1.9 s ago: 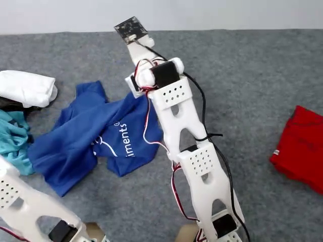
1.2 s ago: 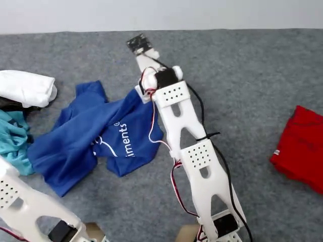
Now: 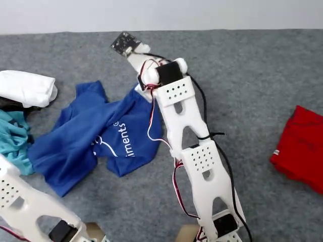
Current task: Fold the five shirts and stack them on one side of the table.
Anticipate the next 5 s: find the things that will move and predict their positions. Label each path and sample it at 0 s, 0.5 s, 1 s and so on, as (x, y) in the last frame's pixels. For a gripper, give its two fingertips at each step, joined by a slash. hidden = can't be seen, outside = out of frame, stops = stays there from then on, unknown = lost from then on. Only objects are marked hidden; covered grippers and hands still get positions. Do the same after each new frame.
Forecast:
left gripper: outside outside outside outside outside outside outside outside outside (37, 115)/(26, 110) (59, 163)/(44, 151)
right gripper: (152, 98)/(155, 96) (159, 103)/(162, 101) (171, 124)/(174, 120) (173, 138)/(176, 126) (169, 144)/(173, 124) (168, 145)/(171, 126) (167, 141)/(170, 126) (167, 137)/(168, 133) (168, 131)/(170, 128) (175, 115)/(177, 112) (177, 114)/(179, 111)

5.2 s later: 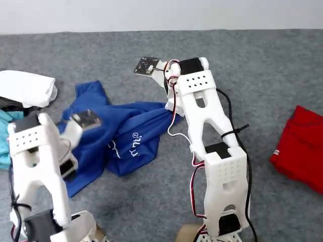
blue printed T-shirt: (100, 136) (100, 136) (100, 136) (100, 136) (100, 136) (101, 134) (103, 128) (116, 111) (114, 108) (118, 128) (127, 149)
left gripper: (68, 182)/(50, 167) (77, 198)/(57, 181) (74, 197)/(55, 180) (71, 197)/(53, 179) (70, 198)/(63, 189) (64, 180)/(62, 178) (46, 155)/(43, 152) (38, 103)/(35, 101) (0, 65)/(0, 63) (0, 82)/(0, 80) (0, 103)/(0, 102)
right gripper: (178, 113)/(180, 110) (178, 115)/(180, 112) (178, 115)/(180, 112) (178, 115)/(180, 112) (178, 115)/(180, 112) (175, 112)/(177, 109) (171, 105)/(173, 102) (188, 79)/(191, 76) (224, 73)/(227, 69) (250, 79)/(255, 75) (288, 105)/(296, 98)

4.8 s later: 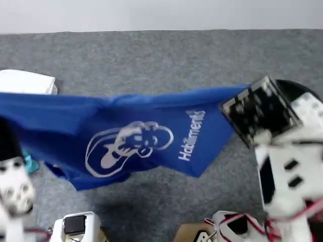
blue printed T-shirt: (116, 131) (142, 164) (154, 152) (152, 143) (150, 134) (152, 127) (161, 122) (166, 113) (166, 101) (165, 79) (163, 55)
left gripper: (0, 103)/(0, 102) outside (2, 141)/(1, 140) (10, 117)/(8, 115) (19, 94)/(15, 91) (39, 75)/(35, 72) (78, 64)/(74, 62) (102, 52)/(99, 51) (106, 39)/(103, 37) (98, 23)/(95, 22) (87, 7)/(84, 6)
right gripper: (269, 87)/(275, 81) (310, 120)/(318, 113) (320, 107)/(320, 102) (305, 99)/(308, 93) (290, 92)/(295, 84) (277, 82)/(283, 75) (268, 71)/(273, 65) (260, 56)/(264, 51) (252, 36)/(258, 31) (260, 21)/(265, 17) (271, 6)/(275, 5)

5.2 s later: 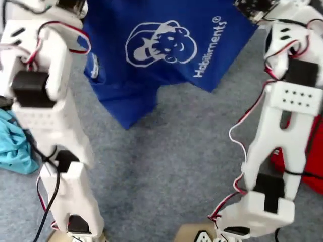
blue printed T-shirt: (163, 45) (164, 58) (164, 73) (163, 91) (162, 102) (160, 102) (158, 101) (157, 105) stops
left gripper: (83, 0)/(80, 0) outside (39, 4)/(26, 1) (83, 31)/(76, 28) (109, 44)/(106, 42) (108, 39)/(105, 37) (108, 34)/(104, 32) (109, 56)/(90, 49) (113, 69)/(93, 61) (118, 97)/(98, 87) (121, 142)/(104, 130)
right gripper: (275, 0)/(280, 0) (305, 0)/(310, 0) (313, 18)/(319, 10) (271, 32)/(276, 26) (245, 37)/(251, 31) (243, 30)/(253, 19) (241, 22)/(254, 7) (248, 24)/(262, 9) (246, 54)/(265, 39) (236, 91)/(257, 76) (219, 122)/(238, 109)

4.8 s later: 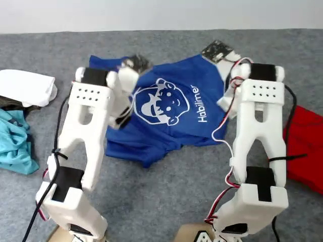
left gripper: (120, 129)/(102, 117) (122, 161)/(107, 148) (122, 161)/(113, 152) (123, 161)/(118, 156) stops
right gripper: (226, 115)/(245, 101) (210, 134)/(228, 121) (212, 132)/(227, 120) (214, 130)/(227, 119) (213, 108)/(228, 98) (218, 114)/(233, 103) (214, 137)/(230, 126) (210, 140)/(225, 130) (208, 142)/(222, 133) (209, 143)/(216, 137) (215, 130)/(219, 127)

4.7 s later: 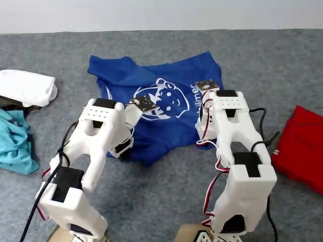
blue printed T-shirt: (156, 106) (158, 104) (159, 102) (160, 101) (160, 99) (160, 97) (162, 89) (147, 99) (118, 126) (97, 157) (100, 161)
left gripper: (123, 161)/(120, 157) (123, 161)/(120, 157) (123, 161)/(120, 157) (131, 166)/(127, 162) (130, 155)/(127, 152) (129, 145)/(126, 141) (112, 112)/(108, 109) (83, 77)/(79, 72) (64, 58)/(58, 50) (74, 76)/(70, 71) (52, 118)/(49, 115)
right gripper: (209, 143)/(212, 140) (220, 122)/(223, 119) (231, 101)/(233, 98) (239, 94)/(241, 91) (239, 94)/(241, 91) (240, 94)/(242, 91) (247, 95)/(249, 91) (264, 84)/(267, 81) (279, 73)/(282, 70) (263, 90)/(267, 85) (220, 120)/(230, 111)

